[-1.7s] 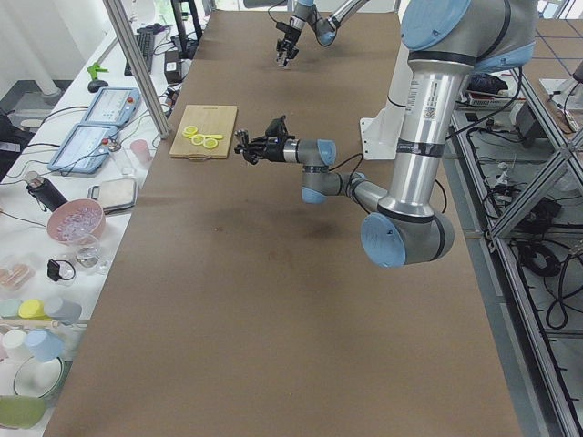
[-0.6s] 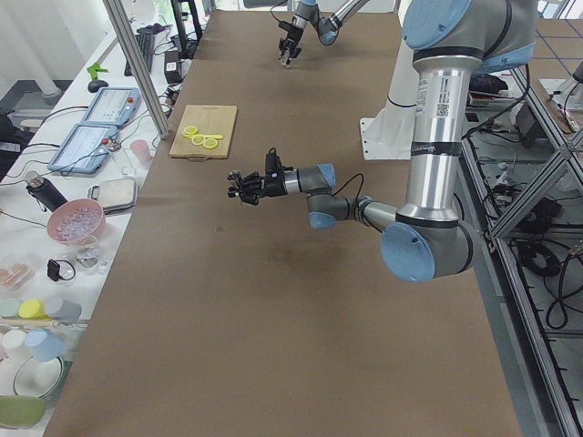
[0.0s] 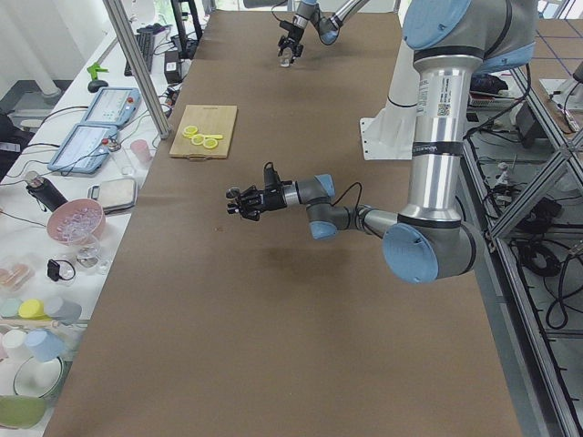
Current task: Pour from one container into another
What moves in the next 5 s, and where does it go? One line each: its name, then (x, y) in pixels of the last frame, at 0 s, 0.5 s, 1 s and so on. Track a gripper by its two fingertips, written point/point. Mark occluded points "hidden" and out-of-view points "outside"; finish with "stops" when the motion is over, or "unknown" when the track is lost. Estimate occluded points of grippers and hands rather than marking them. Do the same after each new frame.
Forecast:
small metal jigger: (235, 203) (235, 213) (234, 223) (234, 229) (235, 234) (235, 239) (236, 240) stops
robot's left gripper: (228, 211)/(228, 207) (227, 218)/(227, 214) (227, 230)/(226, 225) (228, 239)/(227, 235) (228, 244)/(227, 239) (228, 246)/(226, 241) (228, 249)/(226, 244) (228, 250)/(226, 244) (229, 251)/(225, 241) (232, 253)/(226, 235) (234, 252)/(226, 232)
robot's right gripper: (291, 64)/(280, 58) (295, 61)/(284, 55) (302, 49)/(292, 44) (304, 39)/(298, 35) (303, 35)/(300, 30) (298, 29)/(296, 20) (293, 21)/(293, 13) (290, 16)/(291, 9) stops

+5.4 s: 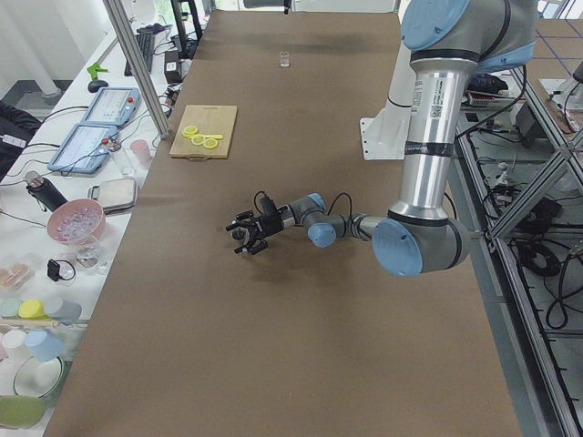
robot's left gripper: (234, 251)/(227, 230) (238, 249)/(231, 228) (243, 246)/(236, 225) (248, 240)/(240, 220) (251, 225)/(243, 205) (249, 209)/(244, 191) (251, 190)/(249, 174) (259, 168)/(263, 153) (258, 162)/(268, 149) (242, 169)/(258, 157) (215, 199)/(236, 184)

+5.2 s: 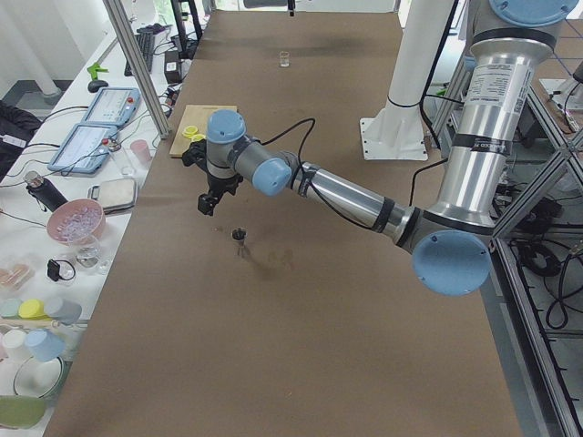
robot's left gripper: (211, 214)/(232, 195) (221, 262)/(237, 236) (255, 293)/(265, 261) (275, 315)/(281, 282) (276, 327)/(284, 294) (278, 323)/(285, 290) (275, 326)/(278, 292) (270, 326)/(275, 292) (271, 326)/(275, 293) (275, 337)/(278, 303) (269, 334)/(273, 300)

